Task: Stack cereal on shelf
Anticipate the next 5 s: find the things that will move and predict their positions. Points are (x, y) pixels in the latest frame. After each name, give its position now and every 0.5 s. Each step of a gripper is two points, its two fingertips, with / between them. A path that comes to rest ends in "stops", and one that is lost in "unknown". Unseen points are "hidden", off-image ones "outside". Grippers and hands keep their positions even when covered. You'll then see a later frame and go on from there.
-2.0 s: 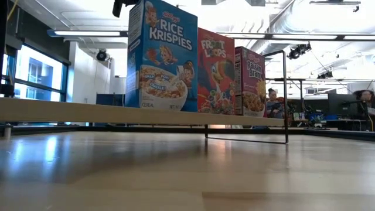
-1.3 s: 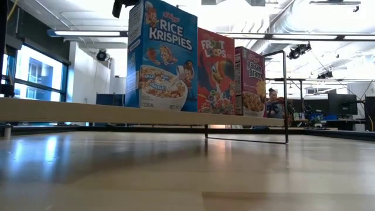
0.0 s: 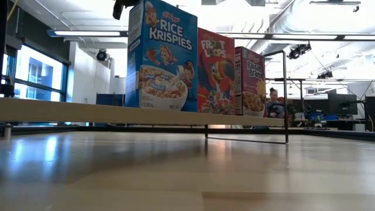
blue Rice Krispies box: hidden hidden hidden hidden (161, 3) (151, 13) (153, 26) (155, 40) (149, 55) (144, 66) (144, 66)
robot's left gripper: (155, 1)/(155, 1) (155, 1)/(155, 1) outside outside outside outside (125, 16)/(125, 16) (121, 36)/(121, 36) (110, 46)/(110, 46) (112, 59)/(112, 59) (109, 50)/(109, 50)
robot's right gripper: outside outside outside outside outside outside/(160, 3) (165, 6)/(163, 12) (163, 24)/(160, 29) (159, 32)/(155, 38) (157, 34)/(152, 42) outside/(156, 13)

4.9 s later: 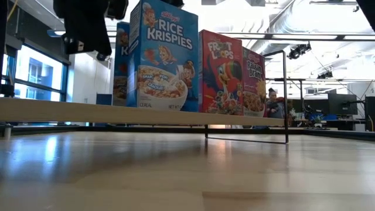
robot's left gripper: (110, 56)/(110, 56) (117, 31)/(117, 31) (131, 52)/(131, 52) (127, 57)/(127, 57) (126, 66)/(126, 66) (127, 63)/(127, 63) (138, 5)/(138, 5) outside stops
robot's right gripper: (159, 3)/(151, 17) outside outside outside outside outside outside outside outside outside outside

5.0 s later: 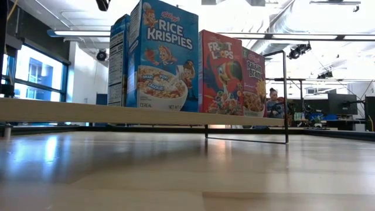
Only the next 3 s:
robot's left gripper: outside outside (108, 15)/(108, 15) (107, 24)/(107, 24) stops
robot's right gripper: outside outside outside outside outside outside (307, 23)/(307, 23)

